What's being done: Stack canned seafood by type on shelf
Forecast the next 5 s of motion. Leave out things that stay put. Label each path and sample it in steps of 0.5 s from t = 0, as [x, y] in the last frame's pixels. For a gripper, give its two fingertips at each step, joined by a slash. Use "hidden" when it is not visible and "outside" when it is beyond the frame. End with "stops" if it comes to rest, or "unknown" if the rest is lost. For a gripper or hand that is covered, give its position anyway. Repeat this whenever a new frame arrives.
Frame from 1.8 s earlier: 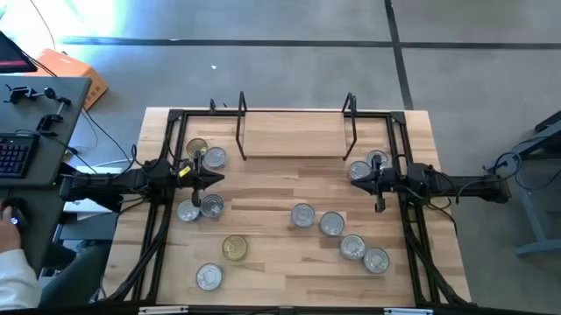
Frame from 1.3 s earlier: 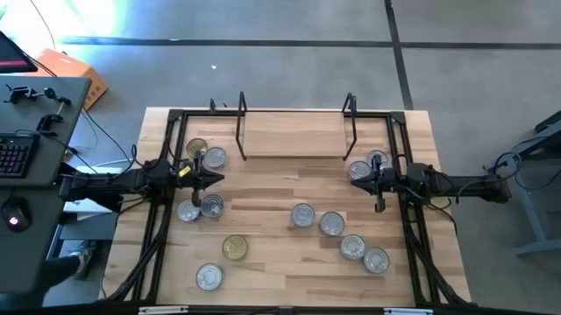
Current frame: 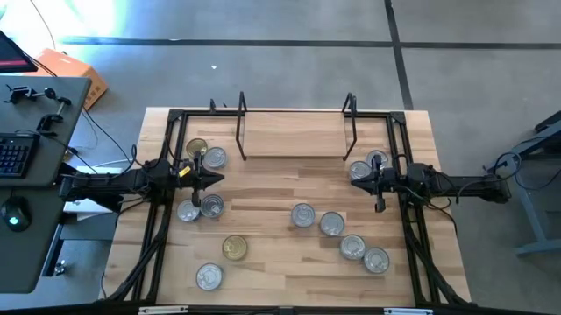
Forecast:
silver seafood can: [360, 171] [360, 171] [360, 171] [360, 171] [360, 171] [360, 171] [360, 171] hidden hidden [320, 186] [320, 185]
robot's right gripper: [350, 183]/[350, 183] [350, 183]/[350, 183] [350, 183]/[350, 183] [351, 183]/[351, 183] [350, 176]/[350, 176] [348, 181]/[349, 181] [351, 183]/[356, 177] [352, 180]/[357, 175] [330, 199]/[330, 197] [319, 197]/[319, 197] [317, 196]/[318, 187]

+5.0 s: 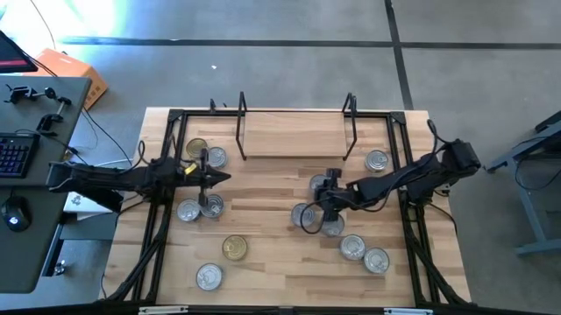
silver seafood can: [320, 185] [317, 179] [305, 177] [295, 179] [288, 182] [288, 184] [284, 183] hidden hidden hidden hidden
robot's left gripper: [232, 177]/[232, 177] [251, 182]/[251, 182] [273, 184]/[270, 191] [282, 179]/[278, 189] [287, 174]/[284, 184] [284, 176]/[282, 182] [277, 176]/[276, 182] [274, 175]/[274, 181] [273, 173]/[272, 183] [269, 163]/[269, 175] [256, 152]/[258, 164]
robot's right gripper: [317, 196]/[318, 187] [316, 191]/[316, 190] [301, 187]/[301, 187] [290, 182]/[290, 182] [288, 186]/[288, 186] [288, 190]/[288, 190] [290, 192]/[291, 181] [283, 188]/[283, 176] [286, 184]/[287, 178] [312, 162]/[315, 155] [317, 140]/[317, 134]

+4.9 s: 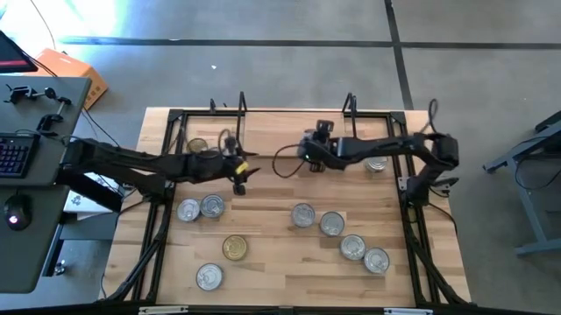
robot's left gripper: [258, 154]/[260, 166] [254, 151]/[257, 163] [254, 152]/[257, 164] [254, 152]/[257, 164] [254, 153]/[257, 165] [253, 157]/[255, 169] [276, 212]/[271, 224] [300, 222]/[294, 232] [298, 222]/[295, 226] stops
robot's right gripper: [314, 142]/[314, 136] [323, 139]/[324, 131] [320, 145]/[324, 134] [323, 131]/[324, 130] [325, 123]/[325, 123] [292, 170]/[292, 170] [312, 232]/[312, 232] [315, 249]/[315, 249] [307, 247]/[310, 241] [305, 251]/[310, 238] [302, 238]/[303, 226]

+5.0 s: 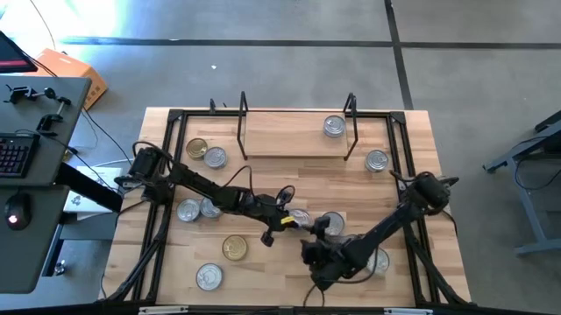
silver seafood can: [299, 219] [298, 217] [306, 207] [297, 141] hidden hidden hidden [297, 126] stops
robot's left gripper: [298, 226]/[298, 226] [298, 226]/[298, 226] [274, 213]/[274, 213] [251, 209]/[251, 209] [246, 213]/[246, 213] [246, 212]/[246, 212] [246, 212]/[246, 212] [245, 214]/[245, 214] stops
robot's right gripper: [302, 238]/[303, 226] [298, 227]/[299, 216] [306, 211]/[308, 205] [298, 148]/[299, 142] [300, 134]/[301, 128] [298, 138]/[300, 125] [288, 138]/[294, 126] [298, 126]/[300, 124] [298, 123]/[298, 123] [291, 127]/[291, 127] [307, 207]/[307, 207]

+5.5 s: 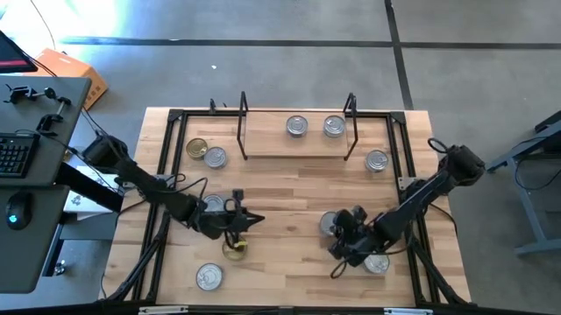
silver seafood can: [331, 224] hidden [320, 221] [299, 218] [284, 216] [285, 215] [284, 216] [284, 215] [280, 214] [274, 213] [272, 213]
robot's left gripper: [266, 218]/[266, 218] [271, 223]/[271, 223] [271, 225]/[271, 225] [271, 224]/[271, 224] [277, 221]/[275, 229] [283, 224]/[280, 228] [282, 225]/[282, 225] [283, 223]/[283, 223] [285, 217]/[284, 220] [279, 205]/[274, 218] [274, 208]/[272, 215]
robot's right gripper: [330, 228]/[330, 227] [311, 213]/[311, 213] [340, 223]/[340, 223] [295, 216]/[295, 216] [294, 223]/[294, 223] [300, 232]/[300, 232] [296, 239]/[294, 226] [288, 225]/[287, 213] [282, 222]/[283, 215] [276, 219]/[277, 212] [275, 222]/[277, 212]

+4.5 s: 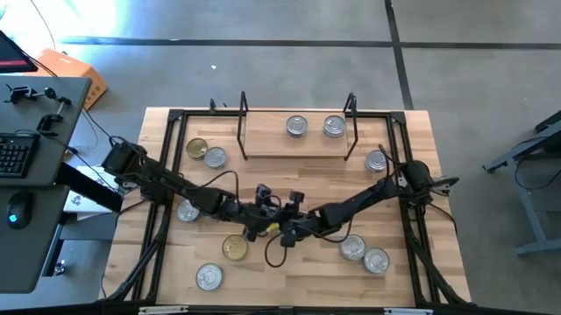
silver seafood can: [274, 213] [272, 213] [274, 213] [277, 218] [279, 224] [280, 224] [278, 221] [276, 208] [270, 157] [268, 145] [267, 143]
robot's left gripper: [279, 205]/[274, 218] [274, 208]/[272, 215] [275, 209]/[274, 216] [281, 215]/[279, 223] [279, 217]/[277, 227] [282, 213]/[279, 228] [284, 212]/[281, 224] [273, 200]/[272, 206] [270, 148]/[271, 155] [266, 135]/[267, 142] [269, 136]/[270, 150]
robot's right gripper: [276, 219]/[277, 212] [275, 222]/[277, 212] [300, 228]/[305, 216] [287, 229]/[291, 216] [278, 231]/[280, 222] [282, 226]/[284, 219] [280, 224]/[282, 218] [291, 220]/[296, 207] [296, 217]/[304, 204] stops

